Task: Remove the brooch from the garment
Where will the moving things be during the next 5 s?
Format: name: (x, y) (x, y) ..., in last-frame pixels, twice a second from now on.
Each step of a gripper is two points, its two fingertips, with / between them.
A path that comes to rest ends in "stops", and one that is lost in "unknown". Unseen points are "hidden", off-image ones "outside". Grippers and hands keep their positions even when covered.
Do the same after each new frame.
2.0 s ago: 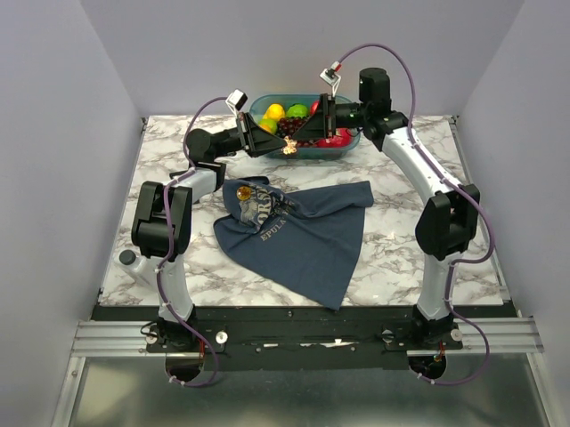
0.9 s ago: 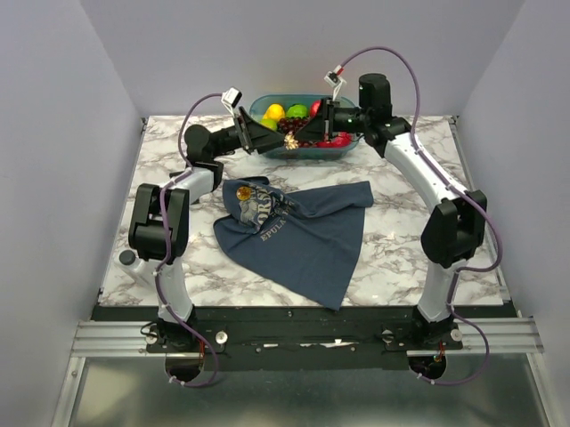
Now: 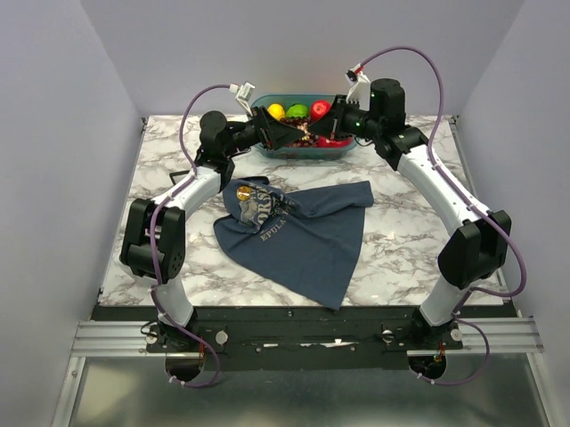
robot's right gripper: (311, 127)/(311, 127) (310, 127)/(310, 127) (308, 128)/(308, 128) (306, 127)/(306, 127) (304, 126)/(304, 126) (305, 126)/(305, 126) (304, 126)/(304, 126) (304, 127)/(304, 127) (303, 129)/(303, 129) (302, 132)/(302, 132) (301, 133)/(301, 133)

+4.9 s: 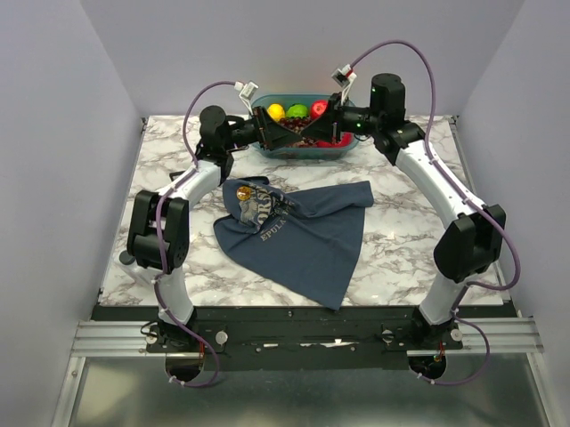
gold leaf-shaped brooch: (301, 135) (296, 134) (294, 134) (295, 136) hidden hidden hidden hidden (186, 197) stops
robot's left gripper: (295, 133)/(301, 136) (278, 122)/(286, 132) (289, 133)/(292, 137) (276, 138)/(276, 138) (202, 202)/(202, 202) (185, 190)/(185, 190) (187, 188)/(187, 188) (185, 196)/(187, 200) (198, 189)/(205, 196) (240, 184)/(249, 187) (243, 191)/(252, 193)
robot's right gripper: (301, 133)/(301, 133) (298, 126)/(298, 126) (298, 130)/(298, 130) (303, 130)/(306, 125) (326, 122)/(334, 115) (326, 128)/(334, 122) (325, 131)/(334, 125) (325, 133)/(333, 127) (324, 174)/(332, 157) (326, 210)/(329, 192) (325, 208)/(329, 189)

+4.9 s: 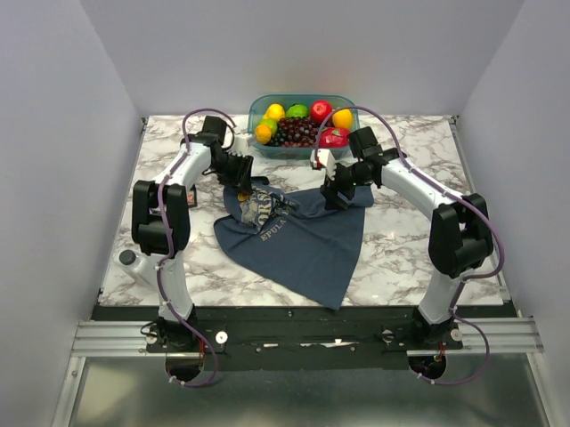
robot's left gripper: (244, 191)/(252, 193) (244, 195)/(254, 199) (239, 189)/(244, 191) (241, 189)/(241, 189) (241, 192)/(241, 192) (241, 194)/(241, 194) (241, 188)/(242, 188) (242, 189)/(242, 189) (242, 191)/(242, 191) (224, 206)/(224, 206) (224, 205)/(224, 205)
robot's right gripper: (325, 208)/(329, 189) (325, 208)/(329, 189) (325, 208)/(329, 190) (324, 209)/(328, 191) (321, 208)/(325, 190) (320, 207)/(325, 189) (317, 205)/(322, 187) (316, 205)/(321, 187) (312, 204)/(316, 186) (285, 218)/(287, 198) (273, 229)/(270, 212)

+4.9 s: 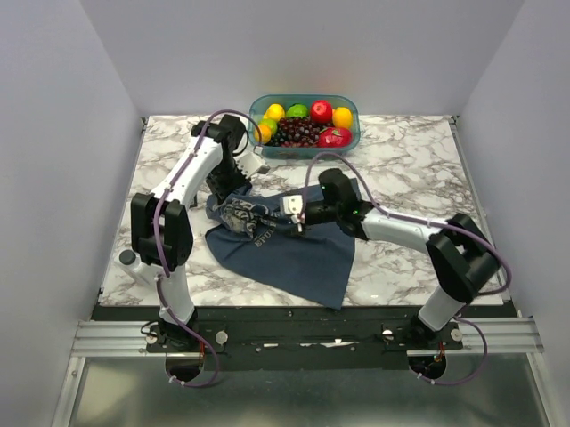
round amber brooch: hidden hidden (226, 207) (248, 214) (262, 219) (256, 214) (253, 208) (253, 200) (253, 193) (259, 196) (265, 198)
blue printed T-shirt: (293, 239) (297, 238) (301, 238) (317, 230) (330, 224) (330, 224) (330, 223) (329, 223) (328, 223) (325, 225) (322, 226)
robot's left gripper: (222, 205)/(222, 205) (229, 205)/(229, 205) (230, 205)/(230, 205) (257, 215)/(257, 215) (267, 215)/(267, 215) (258, 211)/(258, 211) (257, 209)/(257, 209) (259, 211)/(259, 211) (253, 190)/(253, 190) (257, 194)/(257, 194) (266, 194)/(266, 194)
robot's right gripper: (276, 230)/(274, 211) (291, 238)/(288, 234) (329, 229)/(329, 229) (360, 211)/(359, 208) (281, 199)/(280, 187) (268, 207)/(268, 202) (262, 225)/(262, 225) (269, 232)/(269, 232) (265, 199)/(269, 194) (269, 205)/(273, 199) (271, 198)/(273, 192)

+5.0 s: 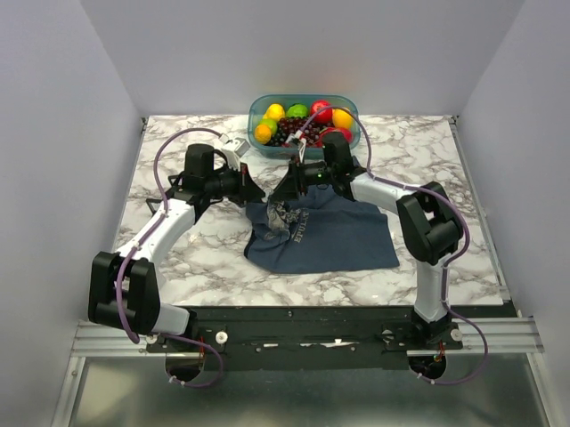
robot's right gripper: (271, 198)/(273, 192) (270, 197)/(271, 195) (271, 196)/(271, 196) (271, 199)/(271, 200) (270, 198)/(271, 200) (274, 199)/(273, 198) (273, 198)/(273, 198) (273, 196)/(272, 196) (271, 194)/(271, 194) (268, 193)/(271, 194) (287, 173)/(291, 171)

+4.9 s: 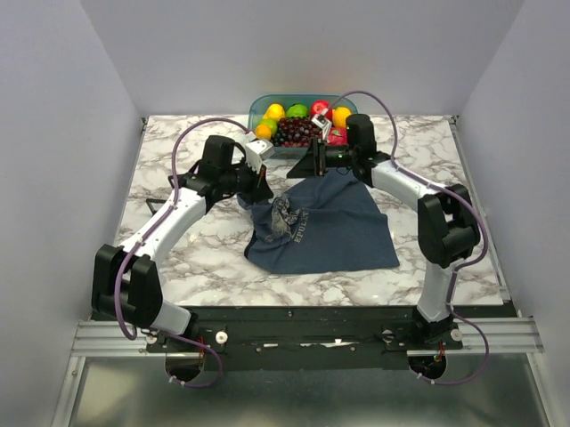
round amber brooch: (271, 199) (258, 196) (246, 192) (253, 188) (264, 185) (265, 185) (265, 185) (266, 185) (267, 184) (269, 187) (269, 193)
robot's left gripper: (274, 195)/(274, 195) (266, 200)/(266, 200) (250, 190)/(250, 190) (262, 184)/(262, 184) (264, 180)/(264, 180) (265, 179)/(265, 179) (265, 180)/(265, 180) (268, 181)/(268, 181) (269, 178)/(269, 178) (272, 183)/(272, 183) (270, 188)/(270, 188)
robot's right gripper: (287, 176)/(290, 175) (282, 183)/(285, 179) (275, 186)/(277, 182) (268, 188)/(270, 186) (268, 186)/(269, 185) (268, 184)/(268, 184) (269, 184)/(269, 184) (270, 185)/(270, 185) (268, 182)/(269, 183) (268, 187)/(270, 188) (280, 183)/(281, 180)

